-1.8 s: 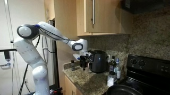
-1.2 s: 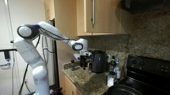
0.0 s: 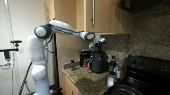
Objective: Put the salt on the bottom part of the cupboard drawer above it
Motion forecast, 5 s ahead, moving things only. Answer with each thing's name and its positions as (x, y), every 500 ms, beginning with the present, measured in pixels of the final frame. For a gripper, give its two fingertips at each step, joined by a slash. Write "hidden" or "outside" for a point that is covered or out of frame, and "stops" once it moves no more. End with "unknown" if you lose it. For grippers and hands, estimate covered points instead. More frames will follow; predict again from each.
clear salt bottle: (111, 79) (111, 79) (111, 79) (111, 79) (111, 79) (111, 79) (111, 79) (109, 78) (107, 77) (104, 75) (99, 68)
gripper: (103, 56)/(102, 53) (106, 59)/(106, 56) (109, 63)/(109, 60) (111, 70)/(112, 67) (110, 71)/(112, 68) (111, 74)/(113, 71) (111, 77)/(113, 73) (112, 76)/(113, 74) (111, 75)/(112, 73) (104, 68)/(104, 67) (99, 64)/(98, 64)

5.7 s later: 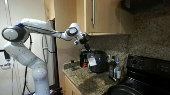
clear salt bottle: (91, 58) (85, 53) (77, 48) (73, 44) (70, 36) (71, 31) (73, 26) (75, 18) (84, 18) (81, 20) (77, 22)
gripper: (91, 52)/(90, 52) (86, 49)/(85, 49) (79, 43)/(78, 42) (73, 39)/(73, 38) (69, 33)/(70, 31) (71, 25)/(72, 22) (71, 22)/(73, 20) (72, 13)/(74, 10) (81, 15)/(84, 12) (78, 18)/(82, 15) (72, 17)/(76, 15)

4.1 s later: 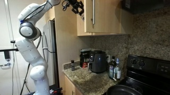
clear salt bottle: (85, 18) (81, 20) (76, 22) (81, 23) (83, 23) hidden hidden hidden hidden hidden hidden
gripper: (82, 15)/(85, 11) (76, 18)/(80, 16) (72, 18)/(77, 15) (78, 18)/(82, 16) (80, 19)/(84, 17) (88, 18)/(92, 16) (88, 18)/(93, 17) (91, 16)/(95, 15) (92, 18)/(97, 17) (96, 18)/(101, 17) (96, 19)/(100, 18)

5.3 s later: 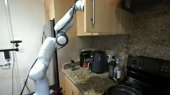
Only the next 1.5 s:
gripper: (97, 19)/(101, 18) (99, 20)/(103, 19) (97, 18)/(103, 16) (94, 15)/(101, 13)

